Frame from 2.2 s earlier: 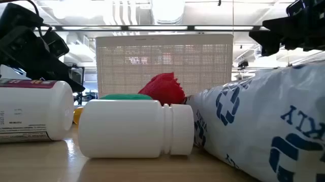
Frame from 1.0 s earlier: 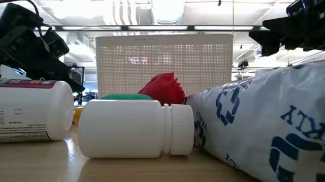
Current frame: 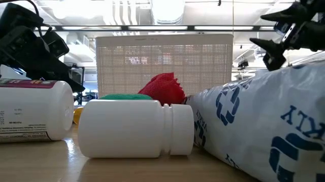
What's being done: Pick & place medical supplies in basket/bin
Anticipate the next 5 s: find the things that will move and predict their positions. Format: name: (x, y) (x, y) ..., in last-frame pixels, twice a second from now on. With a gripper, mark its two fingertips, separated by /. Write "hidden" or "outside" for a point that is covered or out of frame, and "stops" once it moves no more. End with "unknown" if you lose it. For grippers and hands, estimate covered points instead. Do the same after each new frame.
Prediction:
white mesh plastic basket: (165, 76) (165, 76) (165, 76) (165, 76) (165, 76) (165, 76) (165, 76) (165, 76) (160, 76) (154, 76) (154, 76)
amber pill bottle: hidden hidden hidden hidden hidden hidden hidden hidden hidden (206, 17) (174, 37)
robot's right gripper: (259, 19)/(249, 39) (247, 29)/(245, 48) (250, 34)/(253, 54) (298, 44)/(322, 59) outside outside outside (322, 120)/outside (233, 50)/(242, 56) (192, 13)/(200, 19) (169, 45)/(182, 49)

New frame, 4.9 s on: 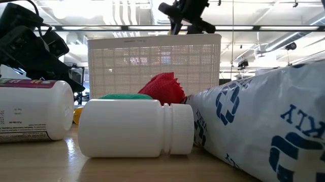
white mesh plastic basket: (154, 76) (154, 76) (154, 76) (154, 76) (154, 76) (157, 76) (160, 77) (163, 77) stops
robot's left gripper: (83, 89)/(70, 73) (78, 90)/(82, 59) (86, 72)/(84, 41) (74, 75)/(61, 63) (83, 83)/(73, 74) (90, 94)/(68, 97) (89, 119)/(67, 127) (90, 121)/(74, 125) (84, 122)/(68, 127) (87, 121)/(78, 124) (91, 118)/(86, 120)
robot's right gripper: (171, 43)/(181, 47) (168, 35)/(184, 39) (173, 30)/(187, 33) (181, 32)/(191, 31) (186, 18)/(196, 14) (191, 4)/(202, 3) (192, 6)/(203, 4) (193, 11)/(204, 9) stops

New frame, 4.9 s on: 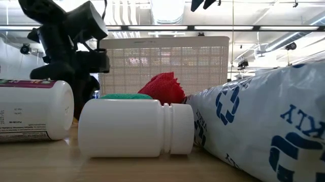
amber pill bottle with white cap: hidden (77, 82) (92, 60) (117, 23) (146, 26) hidden hidden hidden hidden hidden hidden
robot's left gripper: (92, 119)/(86, 120) (89, 99)/(85, 97) (67, 37)/(62, 23) (109, 4)/outside (147, 35)/(151, 31) (151, 49)/(155, 48) (102, 31)/(106, 25) (23, 69)/(44, 62) (16, 98)/(44, 91) (9, 116)/(38, 113) (14, 116)/(32, 115)
robot's right gripper: (192, 11)/(204, 9) (193, 11)/(203, 9) (193, 11)/(203, 8) (189, 8)/(200, 7) outside/(212, 1) (215, 3)/(228, 4) (216, 15)/(231, 15) (217, 20)/(234, 19) (218, 23)/(234, 21) (220, 26)/(235, 22) (222, 28)/(235, 23)

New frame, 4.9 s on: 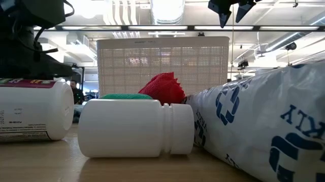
white mesh plastic basket: (163, 77) (163, 77) (163, 77) (163, 77) (163, 77) (162, 77) (152, 75) stops
robot's left gripper: (11, 122)/(30, 121) (76, 37)/(86, 27) (121, 8)/outside (142, 33)/(152, 23) (117, 19)/(122, 9) (97, 39)/(100, 29) (83, 29)/(83, 12) (84, 20)/(82, 3) (69, 15)/outside (67, 12)/outside (69, 13)/outside
robot's right gripper: (222, 28)/(236, 23) (222, 28)/(236, 23) (221, 29)/(234, 24) (222, 29)/(234, 27) (238, 28)/(247, 38) (215, 31)/(212, 45) (195, 77)/(188, 77) (173, 101)/(167, 91) (161, 119)/(160, 109) (168, 97)/(170, 98) outside/(161, 1)

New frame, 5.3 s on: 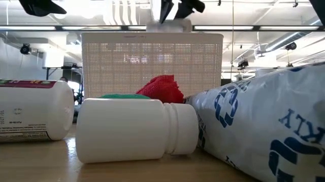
white mesh plastic basket: (152, 75) (152, 75) (155, 76) (167, 77) (169, 77) stops
robot's left gripper: (69, 14)/outside (56, 50)/(55, 35) (77, 73)/(78, 59) (102, 74)/(106, 63) (82, 57)/(80, 44) (76, 32)/(74, 10) (73, 34)/(71, 13) (74, 35)/(73, 14) (74, 35)/(74, 16) (75, 36)/(75, 17) (74, 46)/(77, 28)
robot's right gripper: (161, 23)/(172, 26) (169, 15)/(180, 19) (189, 6)/(201, 14) (199, 30)/(210, 39) (209, 79)/(210, 78) (182, 104)/(190, 100) (189, 120)/(194, 115) (191, 123)/(194, 122) (182, 104)/(183, 104) (161, 9)/(163, 11) (161, 29)/(173, 37)

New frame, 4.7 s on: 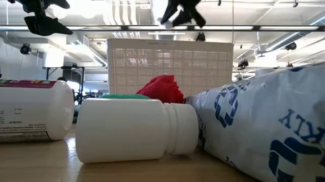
robot's left gripper: (74, 37)/(75, 18) (74, 52)/(79, 34) (99, 61)/(96, 43) (83, 104)/(98, 89) (113, 61)/(84, 57) (112, 100)/(73, 111) (106, 114)/(80, 121) (80, 78)/(66, 77) outside (142, 33)/(150, 31) (134, 14)/(130, 4)
robot's right gripper: (161, 23)/(166, 27) (157, 22)/(170, 31) (190, 12)/(205, 23) (240, 18)/(253, 23) (262, 38)/(259, 35) (263, 29)/(264, 30) (262, 29)/(265, 31) (257, 29)/(258, 33) (243, 25)/(243, 28) (240, 13)/(245, 21) (241, 11)/(248, 19)

